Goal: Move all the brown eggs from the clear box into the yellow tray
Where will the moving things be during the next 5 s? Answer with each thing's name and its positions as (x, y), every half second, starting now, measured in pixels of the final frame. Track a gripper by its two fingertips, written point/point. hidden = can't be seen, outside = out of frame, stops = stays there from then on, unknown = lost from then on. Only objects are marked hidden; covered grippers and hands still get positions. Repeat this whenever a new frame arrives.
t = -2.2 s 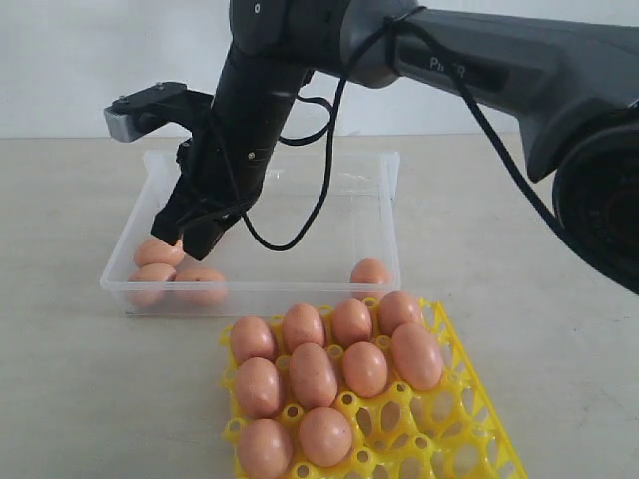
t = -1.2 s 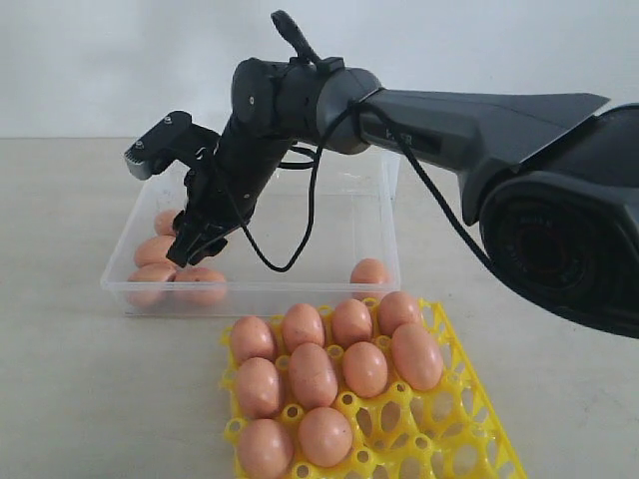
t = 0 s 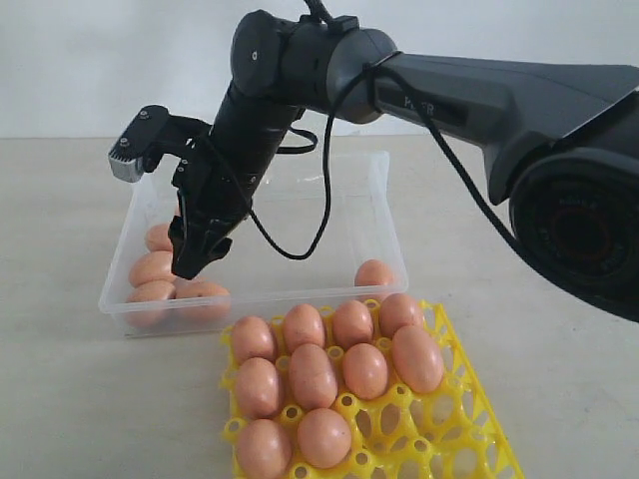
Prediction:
brown egg: (203, 301) (204, 301) (206, 286) (208, 283) hidden hidden hidden hidden (407, 259) (413, 232) (392, 285)
robot's right gripper: (181, 272)/(195, 237) (182, 295)/(195, 260) (199, 314)/(210, 278) (198, 304)/(208, 276) (203, 264)/(223, 239) (118, 174)/(163, 155) (269, 154)/(317, 136) (346, 311)/(386, 294) (338, 289)/(377, 274) (416, 197)/(450, 203) (360, 282)/(389, 275)

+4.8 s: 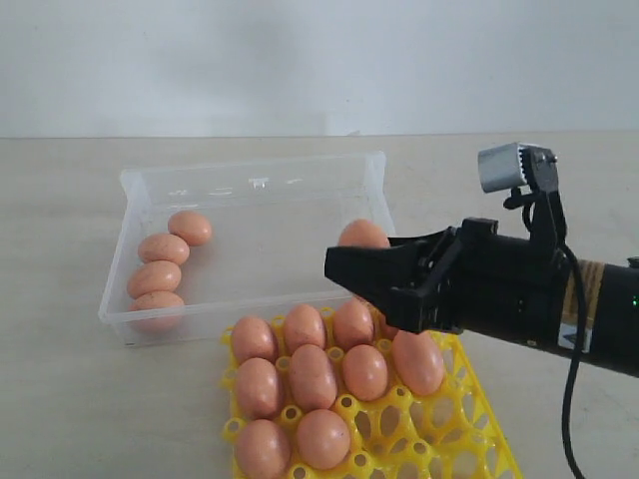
brown egg: (363, 246) (415, 329) (391, 355) (374, 387) (377, 393) (378, 393) (380, 404) (383, 418) (384, 426) stops
robot's right gripper: (330, 259)/(358, 250) (380, 372)/(408, 352) (356, 367)/(382, 339) (346, 413)/(368, 379) (350, 422)/(372, 386) (350, 422)/(372, 387) (347, 423)/(375, 380) (315, 343)/(336, 316) (245, 276)/(245, 275) (204, 156)/(204, 156) (240, 236)/(241, 236)

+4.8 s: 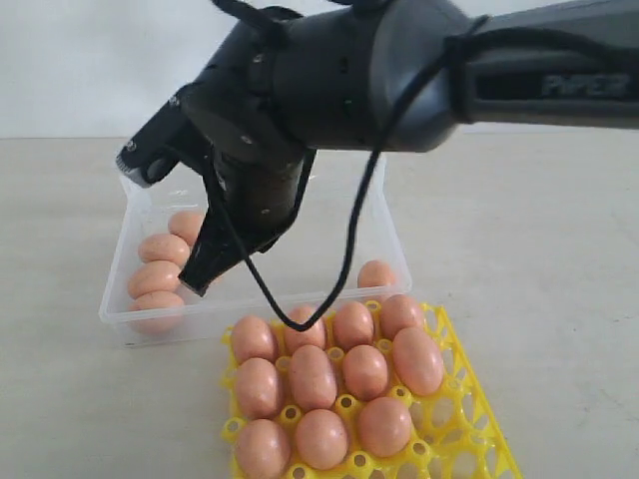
brown egg: (154, 279) (154, 279) (154, 279) (154, 279) (157, 279) hidden hidden hidden (160, 267) (170, 245) (240, 203)
brown egg: (190, 228) (190, 228) (190, 228) (190, 228) (190, 228) (194, 228) (171, 233) hidden hidden hidden (166, 237)
brown egg: (164, 249) (164, 249) (164, 249) (164, 249) hidden hidden (156, 262) (153, 262) hidden hidden (144, 263)
brown egg: (157, 311) (157, 311) (157, 311) (157, 311) (157, 311) (149, 309) (144, 306) stops
brown egg: (376, 280) (376, 280) (376, 280) (376, 280) (376, 280) (369, 281) (359, 281) (353, 280) stops
robot's right gripper: (252, 229)/(253, 229) (195, 253)/(195, 253) (121, 265)/(142, 238) (132, 245)/(149, 213) (137, 281)/(148, 248) (144, 288)/(154, 255) (168, 297)/(180, 257) (156, 283)/(169, 251) (145, 274)/(173, 251) (158, 252)/(191, 234) (193, 215)/(233, 200)

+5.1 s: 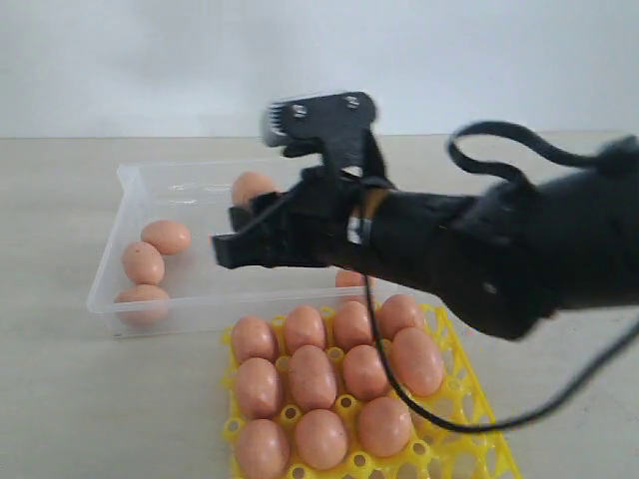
brown egg: (255, 195) (427, 302) (434, 368) (435, 377) (436, 395) (434, 400) (433, 405) (434, 410) stops
robot's right gripper: (234, 215)/(274, 203) (403, 322)/(443, 311) (414, 393)/(452, 374) (417, 405)/(455, 383) (420, 424)/(456, 396) (413, 436)/(451, 402) (407, 419)/(447, 384) (391, 372)/(449, 329) (463, 414)/(468, 410) (375, 135)/(376, 135) (310, 191)/(311, 190)

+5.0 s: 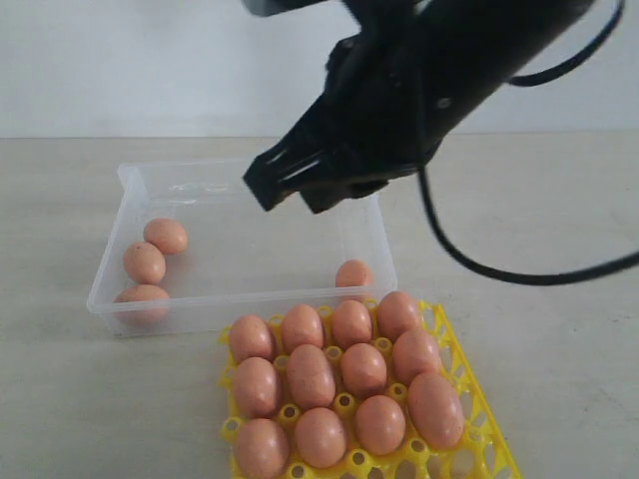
brown egg: (166, 237) (166, 237) (166, 237) (166, 237) hidden hidden hidden (273, 178) (333, 289) (235, 434) hidden
robot's right gripper: (310, 191)/(311, 190) (177, 215)/(177, 214) (120, 218)/(162, 204) (125, 217)/(165, 207) (139, 206)/(175, 194) (154, 238)/(186, 223) (148, 230)/(180, 218) (153, 182)/(199, 174) (293, 303)/(339, 279) (203, 469)/(251, 427) outside

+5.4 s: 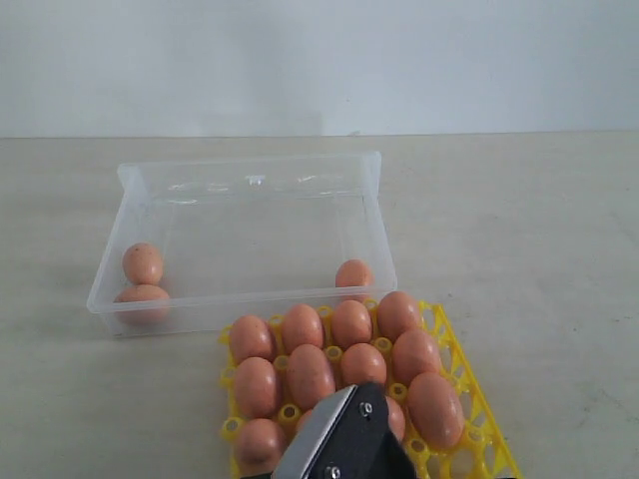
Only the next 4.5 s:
robot's right gripper: outside outside outside outside/(263, 477) outside outside outside (255, 428)/(255, 428) (57, 199)/(57, 199) outside

